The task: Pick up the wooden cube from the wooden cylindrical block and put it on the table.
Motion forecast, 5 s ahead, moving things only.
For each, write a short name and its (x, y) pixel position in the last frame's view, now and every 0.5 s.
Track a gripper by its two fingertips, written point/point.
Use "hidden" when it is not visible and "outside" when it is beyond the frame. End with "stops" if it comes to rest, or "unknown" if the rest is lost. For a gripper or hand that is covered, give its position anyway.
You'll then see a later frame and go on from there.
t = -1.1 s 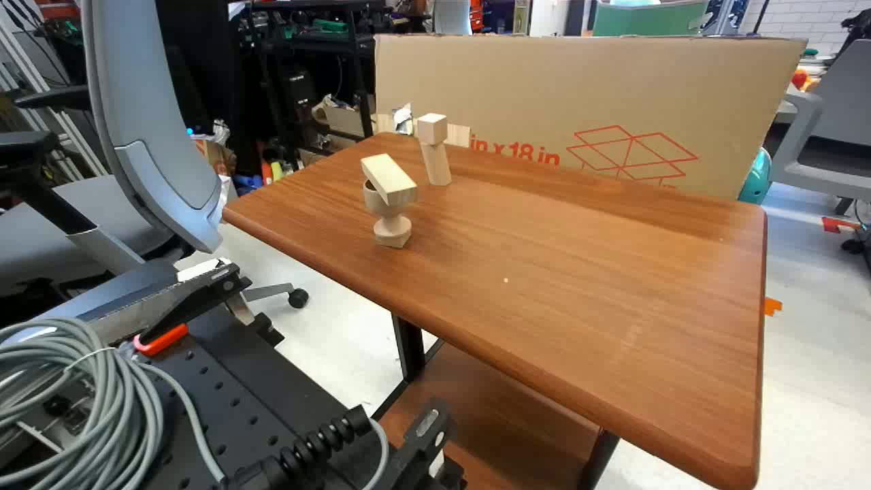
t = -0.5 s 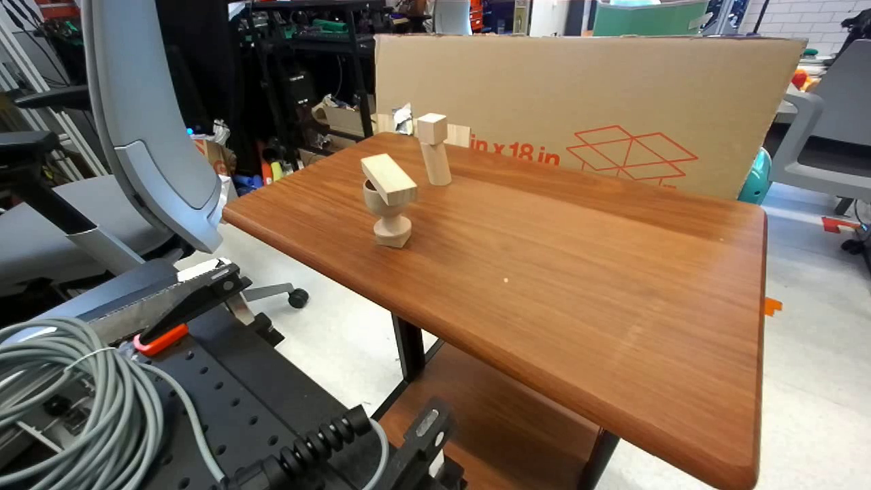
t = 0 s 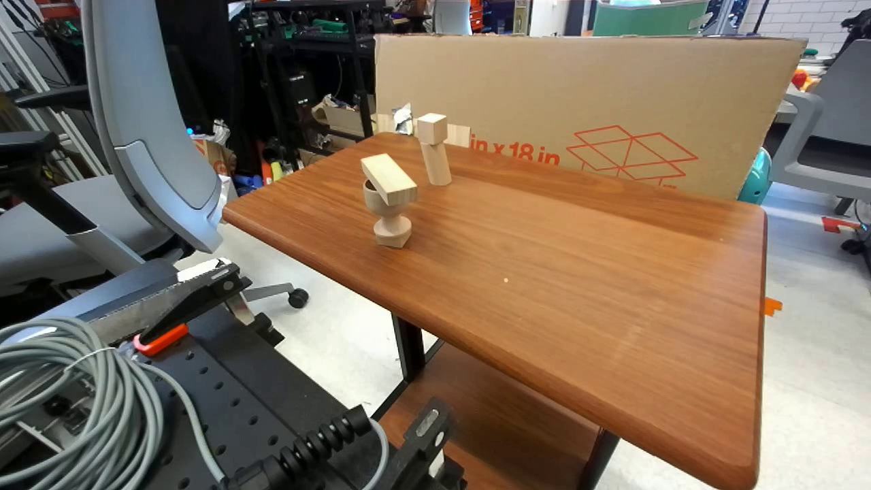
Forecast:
wooden cube: (431, 128) (431, 128) (431, 128) (431, 128) (431, 128) (431, 128) (430, 128) (425, 128) (435, 121) (482, 114) (550, 143)
gripper: outside outside outside/(330, 2) (448, 57)/(380, 56) (460, 93)/(400, 87) (457, 118)/(402, 110) (452, 133)/(401, 124) (433, 133)/(412, 130) (440, 125)/(421, 122) (494, 119)/(472, 116) (560, 149)/(536, 144)

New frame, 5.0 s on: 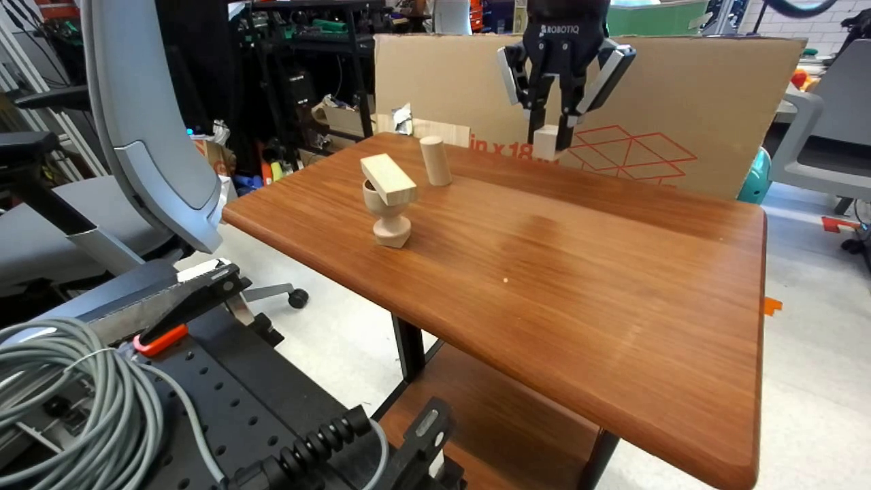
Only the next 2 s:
wooden cube: (550, 143) (542, 179) stops
gripper: (560, 149)/(536, 144) (550, 191)/(529, 184) (554, 172)/(512, 160) (538, 86)/(475, 76) (515, 61)/(444, 54)

